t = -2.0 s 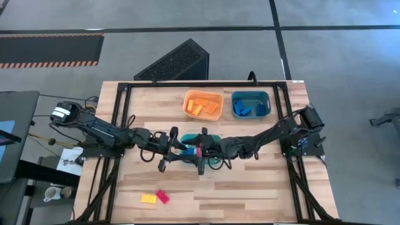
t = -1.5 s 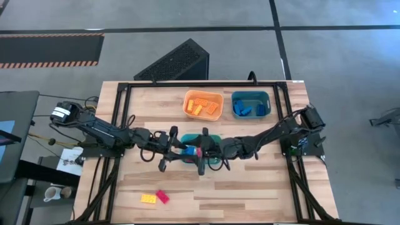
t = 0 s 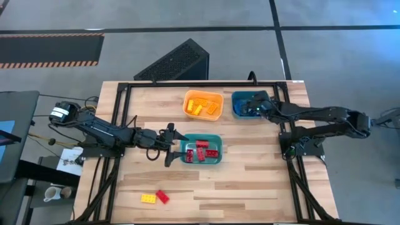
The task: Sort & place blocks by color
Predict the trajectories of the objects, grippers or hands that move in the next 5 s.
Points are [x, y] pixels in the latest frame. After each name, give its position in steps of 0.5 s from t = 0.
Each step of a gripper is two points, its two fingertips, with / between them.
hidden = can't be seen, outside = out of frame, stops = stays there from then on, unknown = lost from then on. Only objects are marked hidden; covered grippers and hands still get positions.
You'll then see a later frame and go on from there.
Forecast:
yellow block: [148, 199] [148, 199] [148, 199] [148, 199] [147, 194] [145, 182] [149, 156] [167, 133] [184, 129] [192, 112] [200, 113]
robot's left gripper: [189, 141]/[189, 153] [189, 144]/[187, 157] [175, 169]/[170, 182] [156, 187]/[150, 200] [148, 191]/[144, 204] [144, 187]/[144, 193] [148, 154]/[148, 158] [163, 129]/[163, 135] [186, 124]/[186, 128] [193, 108]/[194, 111] [191, 99]/[195, 108]
robot's right gripper: [246, 101]/[254, 99] [231, 112]/[236, 107] [221, 146]/[223, 136] [218, 147]/[219, 138] [218, 149]/[220, 139] [218, 148]/[219, 139] [218, 148]/[219, 140] [217, 144]/[219, 137] stops

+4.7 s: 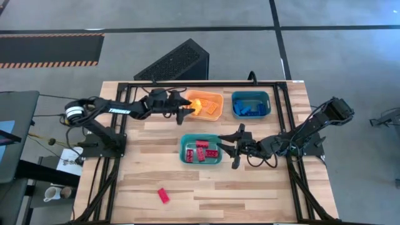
yellow block: [196, 106] [203, 113] [211, 115] stops
robot's left gripper: [193, 104]/[195, 110] [191, 97]/[192, 106] [169, 129]/[166, 138] [162, 148]/[158, 156] [157, 144]/[155, 151] [158, 145]/[155, 152] [160, 139]/[159, 146] [160, 139]/[159, 146] [160, 141]/[159, 147] [160, 140]/[159, 147] [158, 151]/[155, 157]
robot's right gripper: [216, 143]/[218, 136] [216, 143]/[218, 136] [216, 143]/[218, 136] [196, 156]/[199, 145] [168, 175]/[171, 163] [159, 185]/[163, 170] [158, 192]/[163, 176] [159, 195]/[164, 179] [160, 197]/[166, 182] [163, 197]/[168, 181] [168, 196]/[172, 180]

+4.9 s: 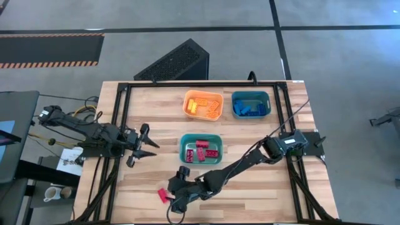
red block: [163, 195] [163, 195] [163, 195] [163, 195] [163, 195] [165, 192] [169, 177] [174, 154] [189, 149] [191, 142] [191, 144]
robot's left gripper: [159, 148]/[157, 154] [156, 156]/[152, 163] [155, 167]/[151, 173] [156, 182]/[152, 188] [166, 187]/[157, 197] [164, 192]/[161, 195] [171, 178]/[169, 183] [174, 150]/[173, 155] [188, 146]/[187, 151] [186, 135]/[186, 151] [161, 128]/[161, 135]
robot's right gripper: [165, 197]/[169, 180] [168, 198]/[171, 183] [168, 199]/[170, 182] [176, 187]/[179, 172] [176, 185]/[178, 170] [177, 186]/[179, 171] [179, 187]/[181, 171] [183, 176]/[188, 162] [192, 177]/[198, 163] [194, 173]/[200, 158] [204, 159]/[207, 147]

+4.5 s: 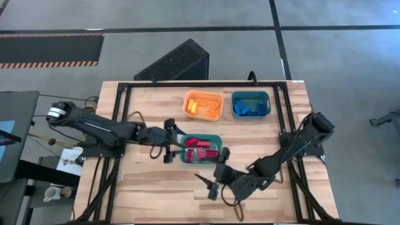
robot's left gripper: [186, 135]/[186, 151] [161, 128]/[161, 135] [150, 130]/[150, 130] [146, 122]/[146, 122] [149, 127]/[149, 127] [151, 133]/[151, 133] [151, 141]/[151, 141] [153, 145]/[153, 145] [156, 150]/[156, 150] stops
robot's right gripper: [194, 173]/[200, 158] [204, 159]/[207, 147] [231, 130]/[231, 128] [249, 112]/[249, 112] [254, 114]/[254, 114] [253, 118]/[253, 118] stops

